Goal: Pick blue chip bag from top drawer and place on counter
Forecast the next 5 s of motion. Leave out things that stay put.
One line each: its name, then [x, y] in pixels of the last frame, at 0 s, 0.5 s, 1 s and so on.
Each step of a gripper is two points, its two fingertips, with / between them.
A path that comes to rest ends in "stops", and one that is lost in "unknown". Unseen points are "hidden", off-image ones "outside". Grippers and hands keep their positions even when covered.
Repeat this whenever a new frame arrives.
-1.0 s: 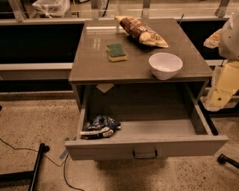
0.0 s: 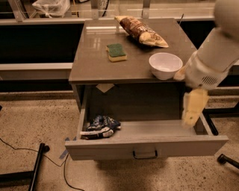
blue chip bag: [101, 128] [101, 128] [101, 128] [101, 128] [101, 128] [100, 127] [96, 123] [94, 122] [94, 122] [94, 119] [98, 121]
robot gripper: [174, 77]/[186, 126] [153, 93]/[172, 138] [145, 92]/[164, 138] [132, 91]/[151, 137] [114, 88]/[136, 133] [103, 98]/[123, 134] [98, 112]/[108, 129] [96, 115]/[104, 130] [93, 115]/[104, 132] [90, 107]/[109, 136] [90, 100]/[114, 138]

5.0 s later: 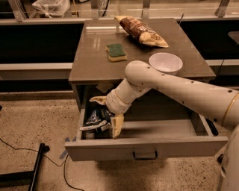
blue chip bag: [98, 121] [97, 121] [97, 121] [101, 115] [110, 99] [113, 74] [111, 53] [103, 46] [98, 46] [97, 52] [96, 59]
robot gripper: [90, 100]/[114, 138] [90, 110]/[106, 135] [93, 113]/[101, 127] [99, 108]/[104, 117] [111, 92]/[115, 102] [112, 66]/[118, 78] [108, 42]/[114, 54] [96, 35]/[101, 46] [90, 34]/[96, 44] [89, 42]/[95, 51] [89, 49]/[94, 58]

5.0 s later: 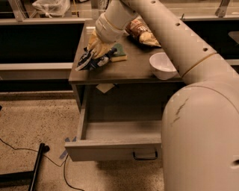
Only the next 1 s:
robot gripper: [89, 49]/[94, 58] [86, 46]/[101, 62] [81, 25]/[115, 65]

